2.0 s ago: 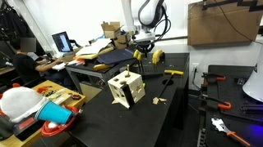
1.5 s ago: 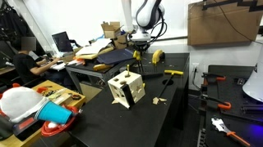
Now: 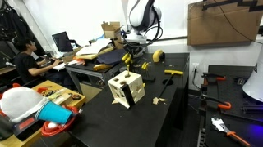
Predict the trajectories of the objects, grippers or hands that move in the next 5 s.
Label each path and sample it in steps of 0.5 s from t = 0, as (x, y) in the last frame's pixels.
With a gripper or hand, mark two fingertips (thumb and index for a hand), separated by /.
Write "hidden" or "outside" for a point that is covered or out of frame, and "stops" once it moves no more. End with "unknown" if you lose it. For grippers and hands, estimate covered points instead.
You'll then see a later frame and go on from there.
black stand with yellow hex keys: (139, 70) (138, 70) (138, 70) (138, 70) (137, 70) (135, 70) (133, 68) stops
gripper: (132, 58)/(132, 58) (130, 58)/(130, 58) (133, 61)/(133, 61) (136, 58)/(135, 58) (133, 59)/(133, 59) (130, 59)/(130, 59) (128, 59)/(128, 59) (128, 59)/(128, 59) (129, 52)/(129, 52) (129, 54)/(127, 54) (146, 58)/(135, 61)

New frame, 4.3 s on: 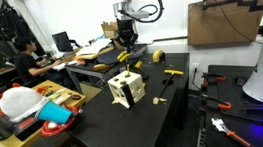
gripper: (128, 53)/(128, 53) (137, 55)/(131, 57) (150, 53)/(136, 57) (140, 46)/(125, 47) (131, 54)/(117, 56) (134, 57)/(120, 58) (135, 61)/(120, 62) (136, 65)/(122, 66) (135, 66)/(121, 67) (132, 68)/(125, 68) (130, 69)/(128, 69)

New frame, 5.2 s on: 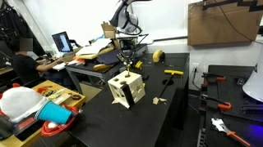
yellow T-handle hex key: (129, 78) (128, 66) (127, 55) (128, 49) (129, 49) (130, 48) (129, 51) (129, 54) (129, 56) (130, 56) (131, 57)
hand on the left: (46, 61)/(48, 60) (41, 56)/(42, 55) (36, 52)/(36, 49) (35, 49)/(34, 46) (35, 49)/(33, 46) (35, 48)/(33, 45) (36, 50)/(35, 48) stops
gripper: (130, 68)/(128, 69) (128, 59)/(126, 59) (127, 45)/(124, 45) (129, 34)/(127, 34) (132, 34)/(130, 34) (130, 36)/(128, 37) (129, 40)/(127, 40) (128, 42)/(126, 43) (127, 45)/(125, 45) (129, 45)/(127, 46) (130, 46)/(128, 47)

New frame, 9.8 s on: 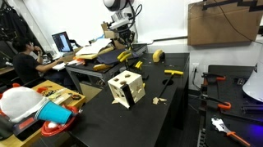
hand on the right: (60, 62)/(63, 61) (60, 62)/(63, 61) (60, 62)/(63, 61) (60, 62)/(63, 61) (60, 62)/(63, 61) (60, 59)/(63, 58) (56, 60)/(59, 59) (53, 63)/(56, 61) (58, 62)/(61, 61) stops
hand on the left: (36, 49)/(34, 47) (36, 49)/(34, 47) (36, 49)/(34, 47) (36, 48)/(34, 46) (35, 48)/(33, 46) outside outside (32, 52)/(35, 51) (41, 59)/(44, 57) (45, 61)/(48, 60) (44, 60)/(47, 59)

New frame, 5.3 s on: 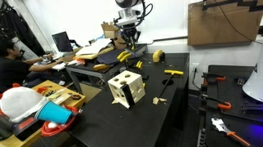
hand on the left: (43, 60)/(46, 58) outside outside (18, 56)/(16, 52) (17, 59)/(17, 55) (17, 59)/(17, 56) (17, 59)/(17, 56) (17, 59)/(18, 56) stops
gripper: (135, 48)/(133, 48) (135, 48)/(133, 49) (136, 48)/(134, 49) (136, 50)/(134, 50) (136, 50)/(134, 50) (136, 50)/(134, 50) (136, 50)/(134, 50) (137, 50)/(135, 50) (136, 50)/(134, 50) (136, 51)/(134, 51) (137, 53)/(133, 54)

